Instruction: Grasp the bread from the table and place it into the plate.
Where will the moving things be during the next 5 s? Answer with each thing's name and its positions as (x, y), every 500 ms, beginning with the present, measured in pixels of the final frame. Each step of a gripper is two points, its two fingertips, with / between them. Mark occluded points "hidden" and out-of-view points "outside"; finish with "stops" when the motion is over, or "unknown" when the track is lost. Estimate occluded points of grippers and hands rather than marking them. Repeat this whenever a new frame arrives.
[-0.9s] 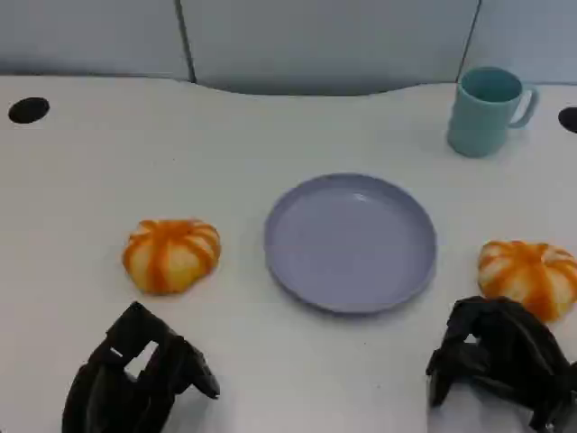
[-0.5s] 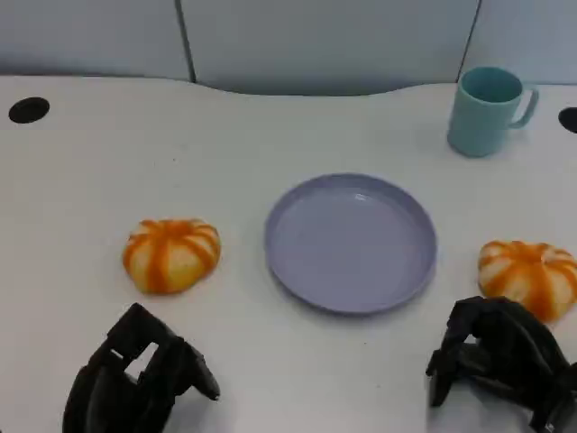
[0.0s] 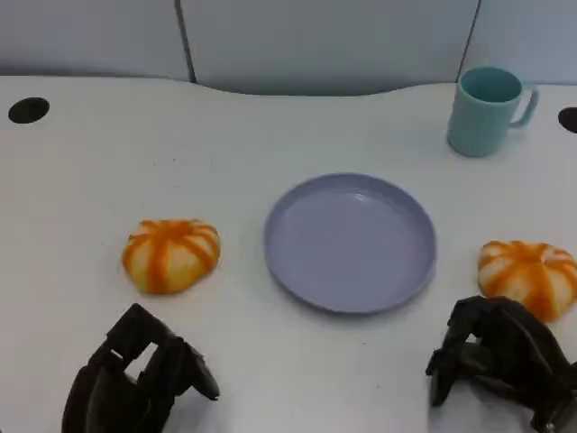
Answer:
orange striped bread roll: (171, 256) (171, 256) (171, 256) (171, 256) (171, 256) (167, 252) (174, 251) (177, 241) (219, 200) (292, 172) (347, 198)
left gripper: (215, 397)/(183, 348) (219, 345)/(213, 292) (207, 305)/(222, 231) (181, 290)/(206, 190) (171, 289)/(205, 215) (167, 281)/(191, 224) (175, 281)/(195, 230) (185, 274)/(197, 225) (229, 236)/(237, 184) (294, 209)/(310, 157) (340, 233)/(367, 187)
right gripper: (435, 404)/(447, 350) (429, 403)/(440, 349) (422, 400)/(433, 346) (417, 395)/(429, 342) (417, 398)/(429, 343) (417, 400)/(430, 345) (418, 402)/(431, 347) (418, 403)/(431, 347) (417, 401)/(430, 346) (415, 400)/(428, 346) (413, 404)/(426, 349)

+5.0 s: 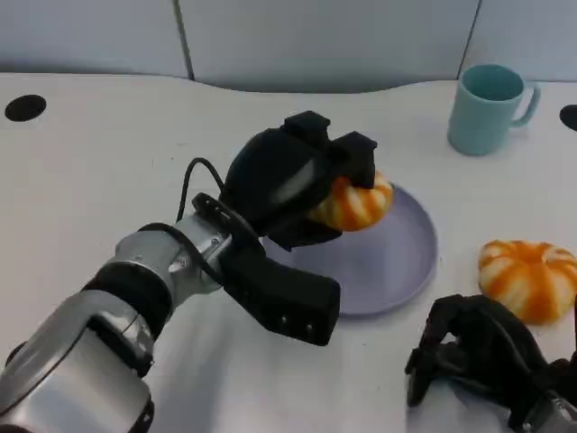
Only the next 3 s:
orange striped bread roll: (347, 198) (333, 233) (335, 264) stops
left gripper: (340, 233)/(367, 187) (316, 262)/(371, 207) (302, 268)/(371, 186) (280, 282)/(308, 208) (258, 296)/(246, 231) (231, 337)/(200, 279) (206, 382)/(171, 332)

